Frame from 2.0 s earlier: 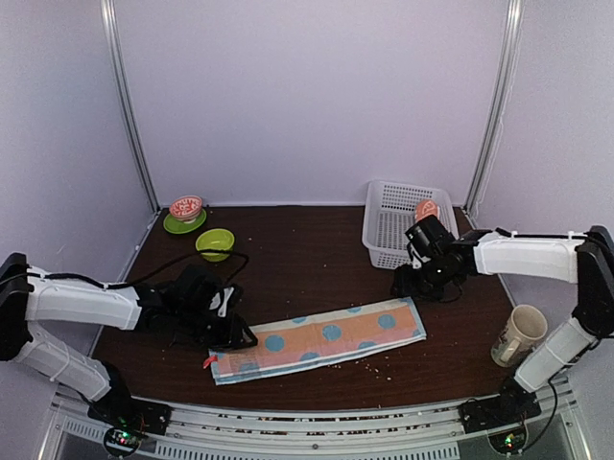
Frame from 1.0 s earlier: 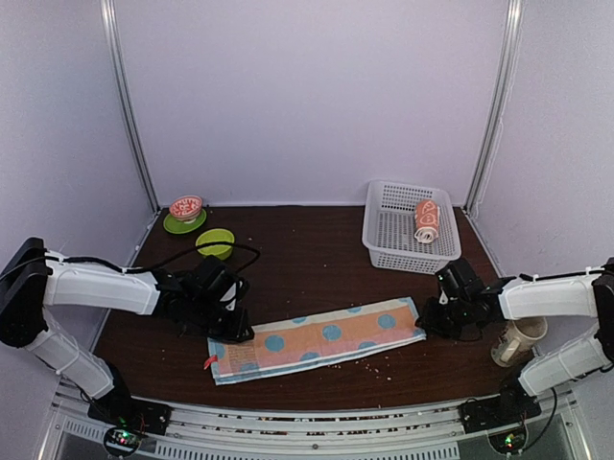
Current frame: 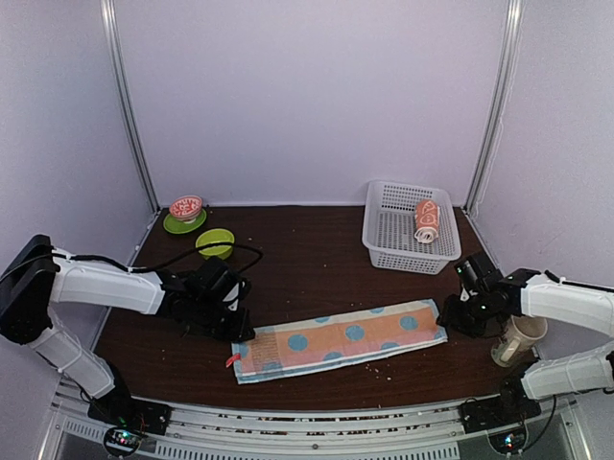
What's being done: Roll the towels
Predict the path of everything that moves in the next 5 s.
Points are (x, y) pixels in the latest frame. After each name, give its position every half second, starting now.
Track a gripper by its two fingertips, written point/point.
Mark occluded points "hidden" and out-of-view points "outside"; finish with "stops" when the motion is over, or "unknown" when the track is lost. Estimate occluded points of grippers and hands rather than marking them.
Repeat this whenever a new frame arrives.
polka dot towel: (338, 340) (337, 340) (336, 340) (332, 338) (325, 337) (310, 341) (296, 346) (289, 350) stops
robot's left gripper: (248, 336)/(254, 336) (255, 330)/(260, 331) (254, 321)/(259, 321) (250, 319)/(254, 320) (249, 320)/(252, 320) (230, 327)/(232, 327) (212, 326)/(213, 326) (207, 331)/(208, 331) (206, 334)/(207, 333) (236, 327)/(236, 327) (253, 342)/(254, 342)
robot's right gripper: (438, 321)/(454, 327) (439, 334)/(455, 340) (432, 338)/(440, 340) (432, 330)/(433, 331) (421, 295)/(422, 296) (349, 306)/(350, 306) (277, 331)/(278, 331) (253, 345)/(254, 344) (230, 368)/(248, 355) (316, 317)/(329, 315) (319, 339)/(332, 337)

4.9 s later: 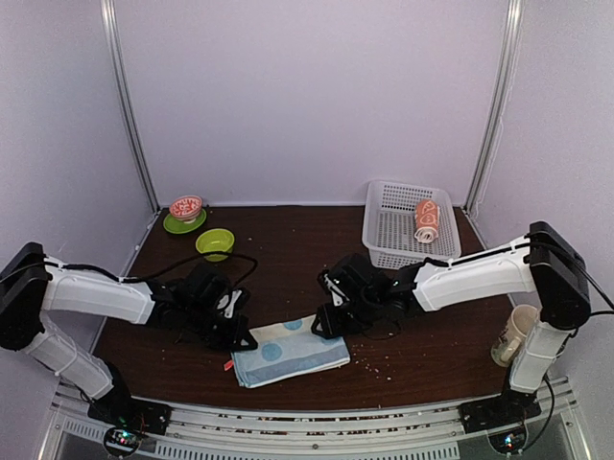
polka dot towel: (289, 351) (290, 347) (290, 347) (292, 347) (325, 336) (334, 333) (337, 333) (339, 331) (335, 332) (329, 334) (328, 335)
robot's left gripper: (255, 346)/(256, 346) (256, 333)/(256, 333) (262, 304)/(267, 303) (259, 329)/(259, 329) (274, 339)/(275, 339) (290, 305)/(291, 305) (299, 327)/(299, 327) (302, 326)/(303, 326) (304, 327)/(305, 327) (305, 327)/(305, 327) (303, 316)/(309, 316)
robot's right gripper: (313, 330)/(326, 328) (325, 348)/(339, 346) (334, 328)/(351, 330) (333, 340)/(338, 341) (374, 325)/(382, 326) (382, 330)/(397, 333) (384, 332)/(385, 332) (383, 316)/(383, 316) (368, 326)/(369, 326) (348, 333)/(348, 333) (336, 344)/(349, 341)

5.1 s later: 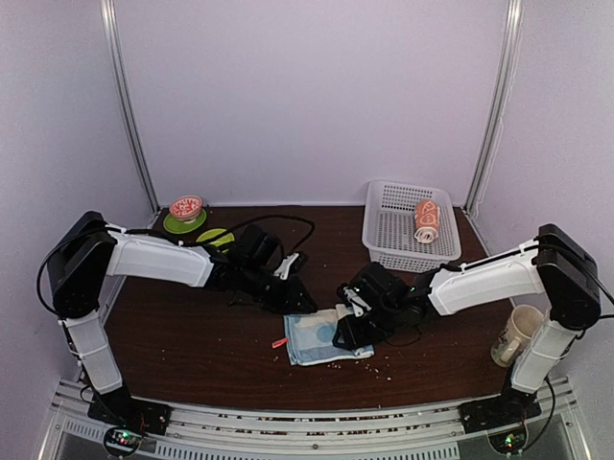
polka dot towel: (327, 335) (327, 335) (328, 335) (328, 335) (325, 336) (327, 336) (335, 333) (345, 331) (343, 331) (340, 332) (334, 333)
robot's left gripper: (312, 311)/(316, 310) (343, 302)/(345, 301) (347, 315)/(348, 315) (347, 319)/(347, 319) (342, 321)/(343, 321) (336, 322)/(336, 322) (328, 320)/(329, 320) (330, 323)/(330, 322) (329, 325)/(329, 325) (327, 327)/(328, 327) (325, 313)/(325, 313)
robot's right gripper: (334, 345)/(350, 341) (332, 345)/(350, 341) (333, 345)/(351, 340) (353, 320)/(373, 320) (354, 333)/(368, 337) (352, 340)/(353, 340) (381, 321)/(382, 320) (368, 319)/(369, 319) (354, 323)/(358, 321) (335, 339)/(351, 333) (318, 345)/(342, 337)

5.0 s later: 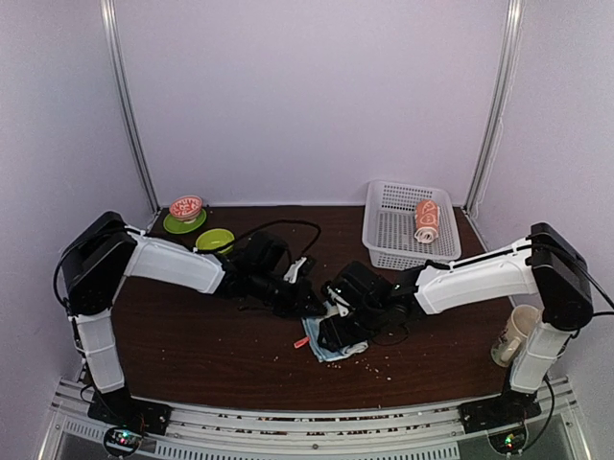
polka dot towel: (334, 333) (331, 333) (332, 333) (330, 334) (327, 333) (325, 331) (325, 330) (322, 335) (317, 338) (313, 337) (309, 335)
robot's left gripper: (325, 313)/(325, 313) (338, 313)/(338, 313) (334, 318)/(335, 318) (328, 321)/(328, 321) (319, 322)/(320, 322) (296, 333)/(296, 333) (307, 318)/(308, 318) (309, 328)/(309, 328) (308, 329)/(308, 329) (292, 324)/(292, 324) (311, 310)/(312, 310)
robot's right gripper: (318, 345)/(342, 337) (315, 345)/(339, 338) (324, 334)/(350, 324) (340, 333)/(362, 336) (337, 334)/(339, 334) (337, 330)/(339, 328) (336, 332)/(339, 331) (324, 339)/(336, 332) (304, 346)/(321, 338) (292, 349)/(314, 339) (290, 349)/(312, 340)

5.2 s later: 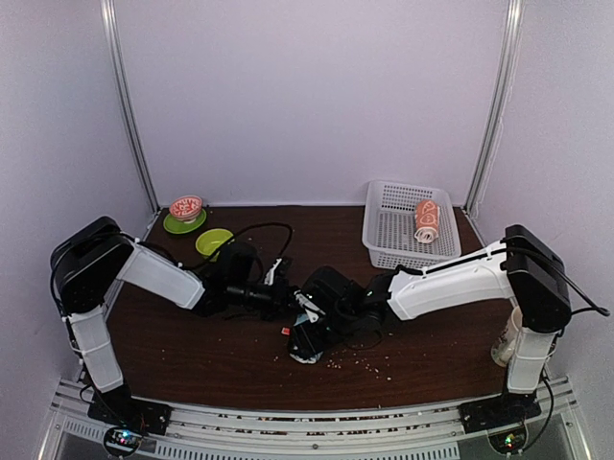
robot's left gripper: (312, 308)/(312, 308) (314, 309)/(314, 308) (319, 321)/(320, 321) (320, 324)/(320, 324) (309, 325)/(310, 324) (292, 314)/(297, 312) (277, 324)/(279, 324) (282, 323)/(283, 323) (297, 340)/(298, 340) (304, 340)/(304, 340) (304, 340)/(305, 340)
robot's right gripper: (289, 350)/(311, 340) (292, 349)/(315, 339) (301, 354)/(324, 344) (317, 325)/(341, 322) (312, 323)/(335, 329) (309, 318)/(331, 324) (299, 313)/(319, 318) (284, 318)/(303, 324) (283, 314)/(302, 322) (292, 308)/(312, 317) (323, 327)/(340, 335)

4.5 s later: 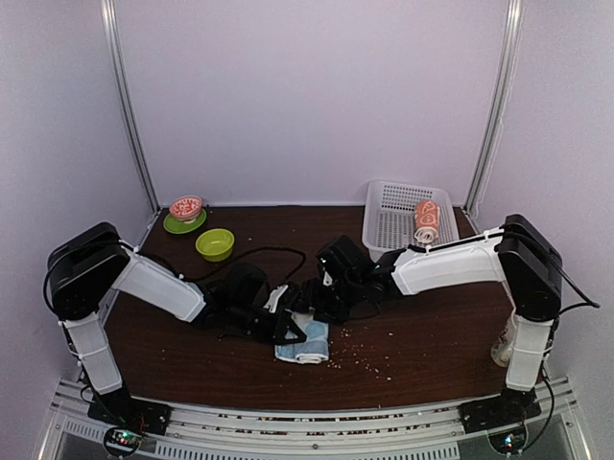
polka dot towel: (303, 335) (303, 335) (301, 334) (341, 335) (372, 324) (372, 318) (368, 316) stops
robot's left gripper: (304, 340)/(305, 340) (304, 340)/(305, 340) (304, 338)/(304, 338) (298, 320)/(299, 320) (316, 313)/(316, 313) (341, 317)/(342, 317) (356, 305)/(356, 305) (351, 307)/(352, 307) (353, 304)/(354, 303) (349, 306)/(350, 305) (349, 307)/(349, 307)
robot's right gripper: (293, 307)/(314, 316) (323, 330)/(341, 338) (307, 343)/(311, 345) (357, 337)/(359, 336) (387, 323)/(389, 322) (384, 319)/(386, 318) (376, 318)/(379, 317) (357, 319)/(370, 313) (373, 307)/(391, 303) (392, 320)/(407, 324) (397, 312)/(411, 317)

